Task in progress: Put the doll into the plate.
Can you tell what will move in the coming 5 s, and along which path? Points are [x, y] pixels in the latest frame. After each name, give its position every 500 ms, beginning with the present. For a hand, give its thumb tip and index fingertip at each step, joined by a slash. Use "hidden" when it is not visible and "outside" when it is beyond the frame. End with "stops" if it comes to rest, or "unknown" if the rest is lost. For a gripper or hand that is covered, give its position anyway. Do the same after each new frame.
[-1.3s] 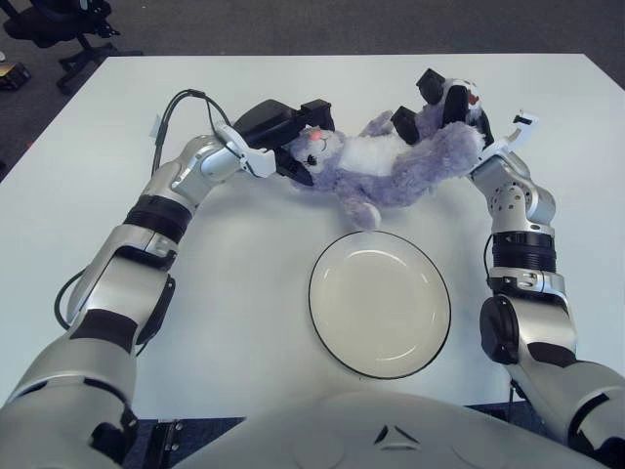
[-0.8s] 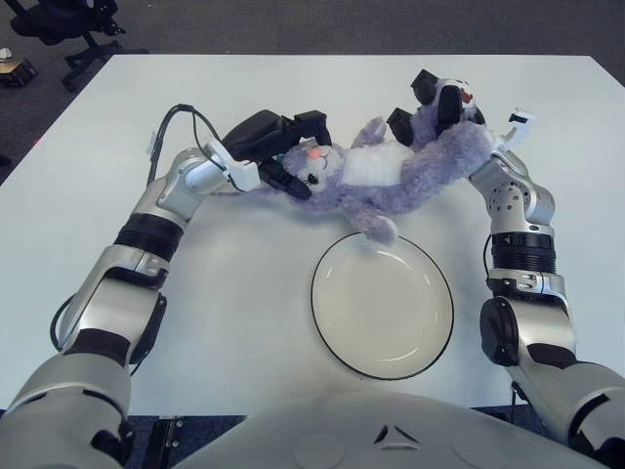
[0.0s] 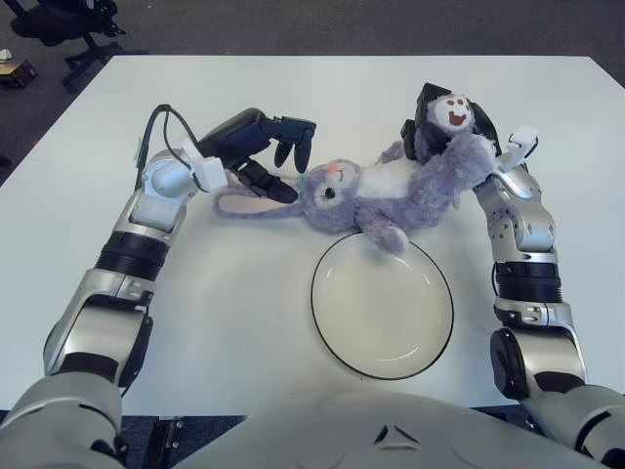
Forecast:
purple plush rabbit doll: [393, 184] [398, 184] [404, 184] [410, 184] [410, 185] [410, 185] [410, 186] [410, 186] [410, 182] [412, 181] [416, 176]
left robot hand: [294, 198]/[301, 170] [294, 203]/[300, 177] [294, 208]/[299, 184] [294, 213]/[299, 191] [298, 211]/[301, 189] [303, 209]/[303, 186] [304, 208]/[304, 187] [315, 189]/[314, 169] [313, 196]/[335, 162] [313, 198]/[344, 150] [314, 198]/[346, 149]
right robot hand: [439, 151]/[413, 158] [433, 159]/[419, 157] [427, 166]/[425, 156] [421, 173]/[432, 154] [421, 178]/[415, 141] [421, 183]/[399, 127] [422, 187]/[394, 114] [438, 177]/[397, 108] [449, 171]/[405, 101] [460, 168]/[433, 70] [517, 158]/[477, 52]

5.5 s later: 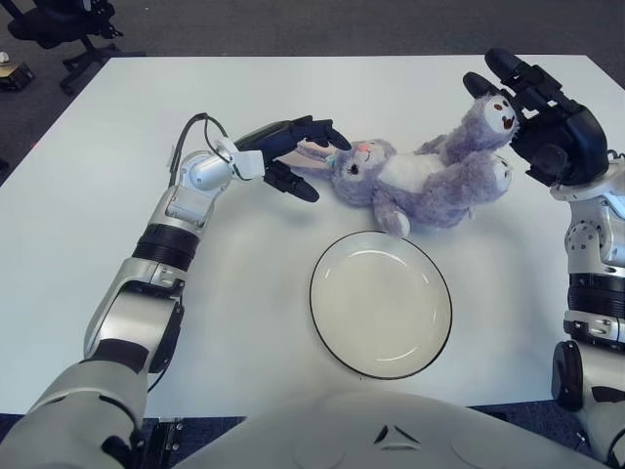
left robot hand: [316, 198]/[349, 149] [324, 203]/[358, 145] [332, 207]/[368, 141] [340, 206]/[375, 138] [348, 205]/[383, 135] [361, 206]/[395, 132] [372, 205]/[404, 128] [379, 203]/[409, 121] [379, 204]/[409, 125] [374, 203]/[406, 132] [369, 201]/[402, 133]
right robot hand: [533, 161]/[487, 54] [538, 162]/[491, 52] [544, 163]/[499, 51] [556, 167]/[526, 55] [569, 171]/[554, 58] [596, 178]/[604, 70] [601, 182]/[611, 96] [563, 187]/[576, 123] [544, 190]/[558, 131] [536, 191]/[549, 133] [525, 196]/[544, 134]

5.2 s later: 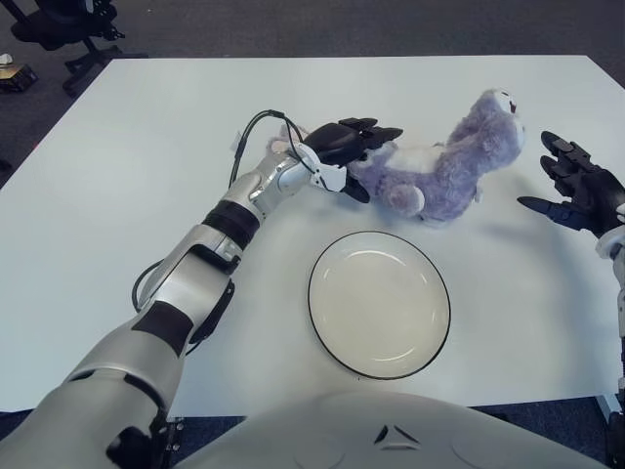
purple plush rabbit doll: [421, 168] [421, 168] [422, 167] [425, 167] [429, 166] [430, 165] [428, 165] [414, 163] [391, 155] [385, 146] [387, 148]
left robot hand: [367, 200]/[401, 132] [366, 201]/[400, 133] [364, 202]/[400, 134] [369, 202]/[404, 134] [379, 201]/[405, 138] [385, 202]/[403, 147] [385, 203]/[398, 149] [373, 202]/[386, 149] [352, 196]/[364, 141] [336, 188]/[352, 133] [324, 190]/[346, 133]
right robot hand: [520, 199]/[543, 135] [516, 205]/[539, 136] [514, 209]/[536, 138] [514, 210]/[534, 139] [514, 211]/[533, 141] [514, 212]/[532, 142] [514, 212]/[532, 142] [514, 212]/[533, 144] [514, 212]/[531, 149] stops

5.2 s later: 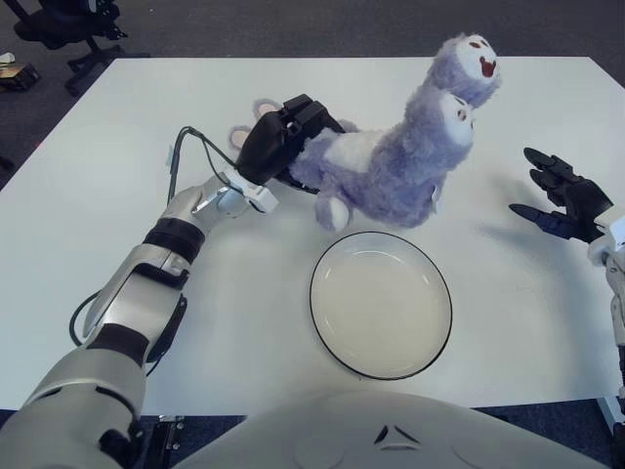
purple plush rabbit doll: [389, 151] [391, 178] [393, 221] [391, 238] [391, 237] [395, 235] [401, 233] [402, 235] [399, 247] [398, 257] [404, 256]
left robot hand: [320, 192]/[345, 135] [318, 212]/[347, 156] [312, 235]/[352, 186] [310, 245]/[354, 198] [310, 244]/[355, 197] [312, 239]/[357, 193] [316, 234]/[362, 189] [316, 233]/[363, 189] [312, 237]/[363, 195] [309, 241]/[364, 200] [309, 245]/[375, 198]
right robot hand: [511, 206]/[525, 150] [509, 205]/[522, 152] [510, 205]/[522, 152] [511, 204]/[521, 154] [511, 202]/[519, 153] [511, 201]/[518, 154] [511, 199]/[517, 154] [510, 197]/[515, 153] [510, 193]/[514, 152] stops

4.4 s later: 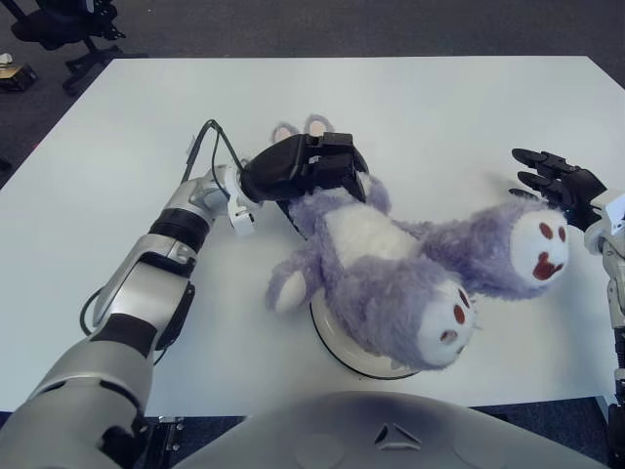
purple plush rabbit doll: [396, 257] [403, 256] [411, 251] [421, 232] stops
left robot hand: [309, 240]/[362, 200] [309, 244]/[373, 198] [309, 246]/[382, 194] [309, 245]/[385, 186] [306, 243]/[387, 177] [302, 234]/[387, 157] [303, 223]/[386, 138] [326, 209]/[395, 125] [346, 196]/[404, 116] [354, 194]/[408, 124] [343, 209]/[403, 156]

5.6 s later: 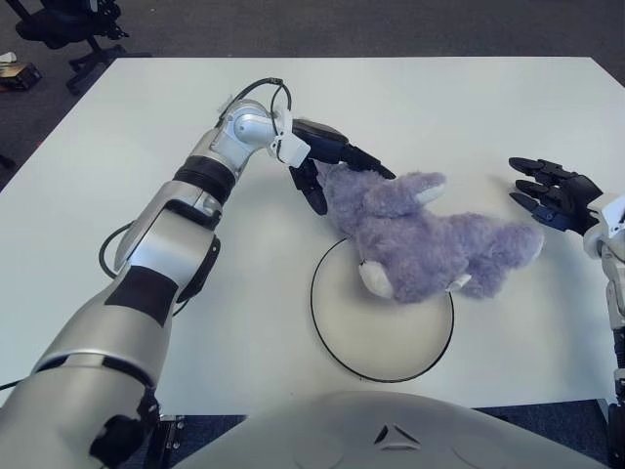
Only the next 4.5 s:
white plate with black rim: [382, 308] [384, 320] stops
left robot hand: [323, 212]/[394, 178] [322, 218]/[399, 188] [328, 216]/[395, 188] [342, 220]/[384, 188] [353, 227]/[374, 190] [356, 227]/[373, 191] [355, 226]/[371, 190] [356, 225]/[371, 189] [355, 224]/[363, 189] [353, 224]/[355, 190]

